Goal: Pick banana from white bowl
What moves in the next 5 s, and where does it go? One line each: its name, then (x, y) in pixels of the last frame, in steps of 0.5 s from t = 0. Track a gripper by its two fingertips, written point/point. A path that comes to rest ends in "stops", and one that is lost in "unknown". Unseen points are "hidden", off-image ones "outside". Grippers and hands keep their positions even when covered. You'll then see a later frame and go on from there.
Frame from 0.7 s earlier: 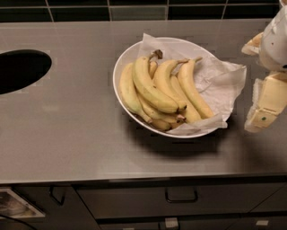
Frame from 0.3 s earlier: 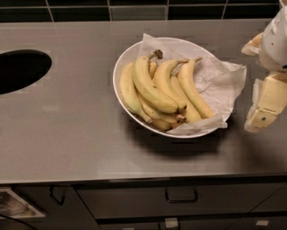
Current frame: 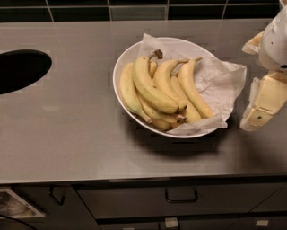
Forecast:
robot gripper: (244, 49)/(245, 128) (235, 48)/(234, 126) (219, 49)/(217, 125) (201, 51)/(198, 123) (192, 51)/(188, 123) (185, 55)/(181, 121) (173, 71)/(170, 111) (163, 75)/(162, 112) (154, 80)/(154, 113) (155, 79)/(154, 111) (160, 77)/(157, 104)

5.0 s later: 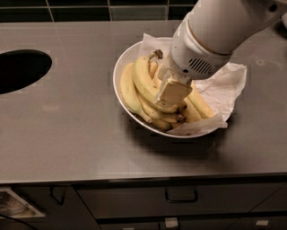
yellow banana with dark stem: (150, 87) (150, 87) (150, 87) (150, 87) (150, 87) (150, 85) (149, 83) (150, 80) (160, 73) (172, 68) (182, 70)
robot gripper: (160, 77)/(157, 104) (158, 78)/(155, 105) (156, 79)/(153, 105) (155, 80)/(152, 107) (156, 81)/(152, 110) (156, 81)/(153, 108) (156, 82)/(154, 105) (159, 79)/(156, 101) (165, 69)/(161, 92) (173, 60)/(170, 85) (185, 59)/(183, 83)

